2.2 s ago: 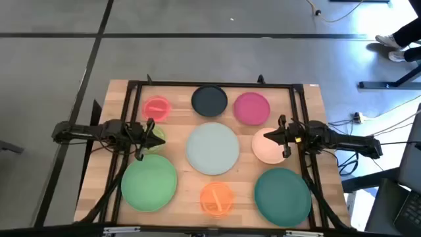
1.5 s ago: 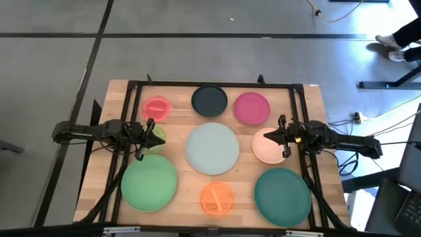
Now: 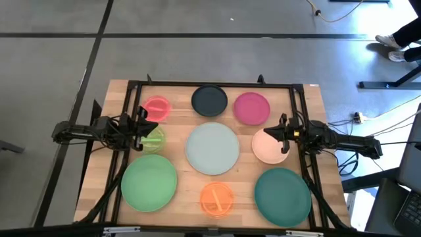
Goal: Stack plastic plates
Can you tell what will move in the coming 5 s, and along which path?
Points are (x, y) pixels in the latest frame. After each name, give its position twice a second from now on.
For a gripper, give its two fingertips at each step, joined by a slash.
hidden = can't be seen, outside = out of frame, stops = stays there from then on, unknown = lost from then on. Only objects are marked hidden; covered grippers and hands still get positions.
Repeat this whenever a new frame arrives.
large teal plate: (283, 197) (283, 197) (283, 197) (283, 197) (283, 197) (283, 197) (283, 197) (283, 197) (282, 200) (274, 205) (269, 205)
robot's left gripper: (158, 124)/(158, 124) (161, 123)/(161, 123) (174, 129)/(174, 129) (177, 128)/(177, 128) (177, 138)/(177, 138) (179, 132)/(179, 132) stops
robot's right gripper: (264, 130)/(264, 130) (265, 128)/(265, 128) (261, 132)/(261, 132) (256, 153)/(256, 153) (255, 171)/(255, 171) (266, 172)/(266, 164) (266, 173)/(266, 165) (266, 176)/(264, 168) (265, 177)/(264, 173) (265, 176)/(265, 176) (262, 175)/(262, 175)

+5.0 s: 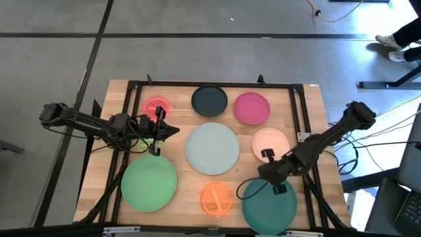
large teal plate: (269, 205) (249, 182) (229, 158) (215, 146) stops
robot's left gripper: (179, 129)/(179, 129) (179, 129)/(179, 129) (179, 129)/(179, 129) (179, 129)/(179, 129) (179, 129)/(179, 129) (179, 129)/(179, 129) (184, 132)/(184, 132) (205, 149)/(205, 149) (197, 149)/(196, 153) (171, 159)/(171, 165) (167, 158)/(166, 163)
robot's right gripper: (262, 175)/(262, 175) (251, 151)/(251, 151) (237, 125)/(237, 125) (229, 126)/(229, 126) (225, 127)/(225, 127) (225, 125)/(227, 122) (224, 146)/(225, 141) (230, 177)/(229, 172) (230, 176)/(230, 171) (229, 175)/(229, 170) (226, 176)/(226, 171)

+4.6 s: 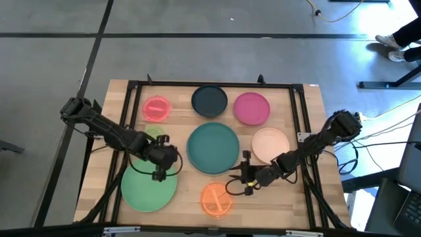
large green plate: (149, 182) (153, 184) (156, 187) (161, 189) (168, 193) (193, 173) (210, 149) (213, 145) (212, 148) stops
robot's left gripper: (171, 158)/(171, 164) (167, 158)/(167, 163) (166, 156)/(166, 161) (166, 162)/(166, 163) (171, 165)/(171, 165) (188, 145)/(188, 146) (197, 124)/(197, 125) (201, 123)/(201, 123) (201, 126)/(201, 127) (201, 124)/(202, 126) (204, 127)/(205, 132)
robot's right gripper: (229, 175)/(229, 170) (226, 176)/(226, 171) (226, 176)/(226, 171) (226, 176)/(226, 171) (226, 176)/(226, 171) (226, 176)/(226, 171) (241, 165)/(241, 160) (245, 162)/(245, 156) stops

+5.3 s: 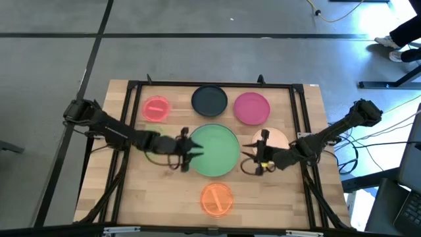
small magenta plate: (251, 109) (251, 109) (251, 108) (252, 108) (249, 109) (234, 116) (221, 129) (215, 142) stops
robot's left gripper: (203, 148)/(204, 153) (195, 157)/(195, 162) (196, 154)/(196, 159) stops
robot's right gripper: (242, 151)/(242, 146) (241, 127)/(243, 122) (244, 123)/(246, 120) (245, 124)/(246, 120) (245, 122)/(246, 121) (238, 125)/(238, 124) (222, 149)/(222, 148) (220, 160)/(220, 160) (220, 162)/(219, 161) (220, 159)/(219, 152) (225, 128)/(225, 123)

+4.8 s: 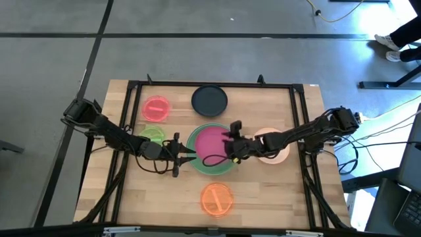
small dark navy plate: (209, 101) (209, 101) (209, 101) (209, 101) (209, 101) (214, 97) (219, 93) (219, 94) (214, 109) (210, 129) (212, 142)
robot's right gripper: (223, 139)/(223, 133) (226, 121)/(226, 115) (228, 113)/(228, 107) (223, 115)/(223, 110) (223, 115)/(223, 110) (221, 113)/(221, 109) (223, 111)/(223, 110) (222, 110)/(222, 110) (217, 123)/(217, 123) (218, 149)/(218, 149) (222, 159)/(222, 159)

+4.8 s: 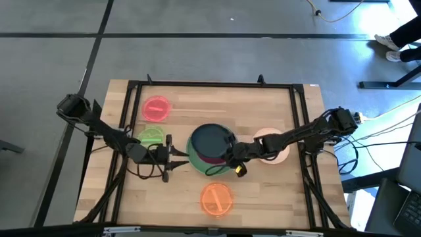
small pale pink plate: (270, 145) (270, 145) (270, 145) (270, 145) (270, 145) (270, 145) (270, 145) (269, 142) (259, 133) (243, 130) (233, 134)
robot's right gripper: (221, 157)/(221, 157) (222, 163)/(222, 163) (220, 165)/(220, 165) (220, 166)/(219, 160) (238, 164)/(237, 157) (256, 160)/(258, 154) (260, 160)/(262, 155) (262, 159)/(262, 158) (260, 148)/(260, 147) (239, 150)/(239, 150) (221, 160)/(221, 160)

